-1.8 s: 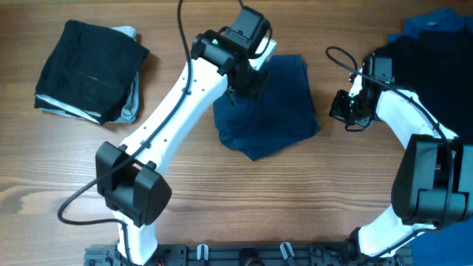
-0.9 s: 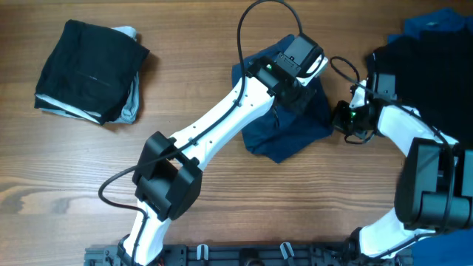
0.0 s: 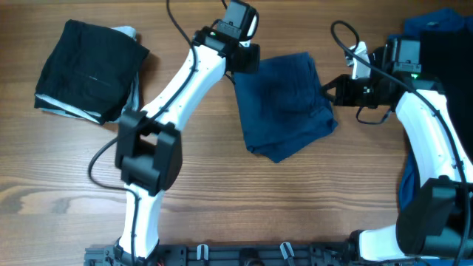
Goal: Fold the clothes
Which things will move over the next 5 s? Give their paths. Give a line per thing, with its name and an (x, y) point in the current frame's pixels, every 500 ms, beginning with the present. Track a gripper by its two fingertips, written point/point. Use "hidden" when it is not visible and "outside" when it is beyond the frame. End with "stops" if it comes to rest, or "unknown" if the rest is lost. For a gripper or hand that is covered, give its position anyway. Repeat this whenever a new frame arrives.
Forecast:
navy blue folded shorts: (286, 106) (286, 106) (286, 106) (287, 106) (287, 106) (287, 106) (287, 106) (287, 106) (287, 106) (287, 106) (267, 103)
robot's left gripper: (246, 59)/(250, 60) (251, 78)/(252, 78) (258, 96)/(258, 96) (267, 141)/(267, 141) (270, 144)/(270, 144) (286, 139)/(288, 139) (295, 100)/(296, 100) (256, 69)/(257, 69) (293, 84)/(293, 84) (281, 150)/(281, 150) (191, 104)/(195, 103)
robot's right gripper: (321, 91)/(321, 91) (311, 121)/(311, 121) (314, 66)/(315, 66) (291, 76)/(291, 76) (305, 59)/(306, 59) (325, 123)/(325, 123) (333, 130)/(333, 130) (320, 75)/(320, 76) (379, 64)/(405, 82) (386, 65)/(411, 85) (386, 65)/(411, 85)

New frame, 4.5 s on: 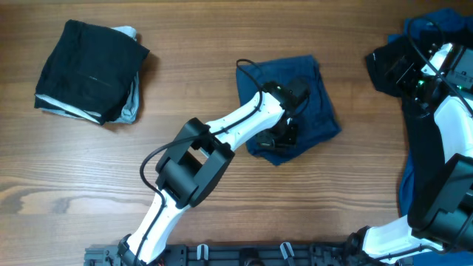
navy blue folded shorts: (287, 106) (267, 103) (248, 101) (232, 98) (232, 98) (231, 99) (234, 122) (235, 128) (237, 122) (240, 112) (240, 110)
robot's left gripper: (281, 150)/(281, 150) (191, 104)/(195, 103) (176, 94)/(211, 83) (195, 138)/(223, 120) (198, 115)/(230, 101) (257, 90)/(257, 90) (234, 160)/(234, 160) (209, 130)/(209, 130) (209, 95)/(211, 95) (184, 105)/(218, 98) (190, 124)/(222, 119)

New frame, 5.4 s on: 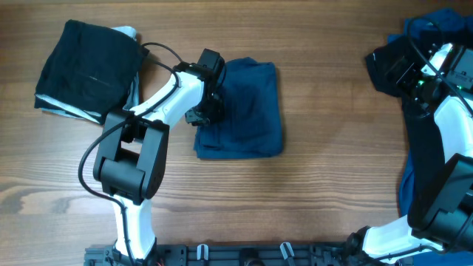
navy blue folded shorts: (239, 110) (238, 109) (236, 109) (236, 109) (236, 107) (202, 79) (127, 32) (101, 56) (92, 62) (87, 68) (86, 69)
robot's left gripper: (203, 123)/(217, 121) (186, 117)/(217, 112) (188, 114)/(219, 108) (189, 114)/(217, 109) (200, 114)/(217, 112) (206, 72)/(207, 72) (96, 13)/(97, 12) (80, 46)/(81, 45) (64, 91)/(90, 66) (82, 93)/(82, 93) (70, 41)/(70, 41)

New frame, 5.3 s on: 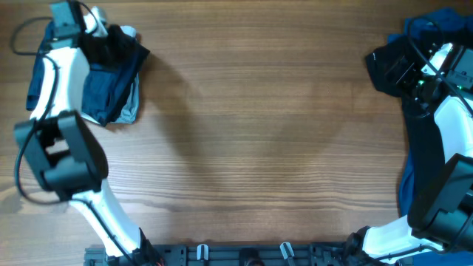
robot's left gripper: (136, 46)/(136, 46) (83, 2)/(83, 2) (48, 86)/(48, 86) (91, 32)/(95, 28) (115, 44)/(144, 21) stops
robot's right gripper: (386, 65)/(411, 85) (386, 65)/(411, 85) (386, 65)/(411, 85) (386, 65)/(411, 85) (386, 65)/(411, 85) (350, 47)/(394, 42) (339, 152)/(381, 135) (330, 136)/(369, 125) (323, 139)/(362, 130) (321, 141)/(359, 133) (321, 141)/(359, 133)

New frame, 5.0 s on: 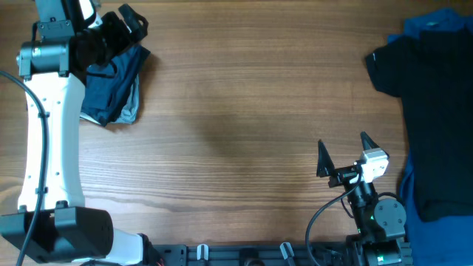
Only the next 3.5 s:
robot's left gripper: (115, 45)/(145, 22) (122, 125)/(159, 119) (142, 153)/(173, 149) (122, 133)/(155, 128) (120, 144)/(154, 138) (117, 142)/(157, 141) stops

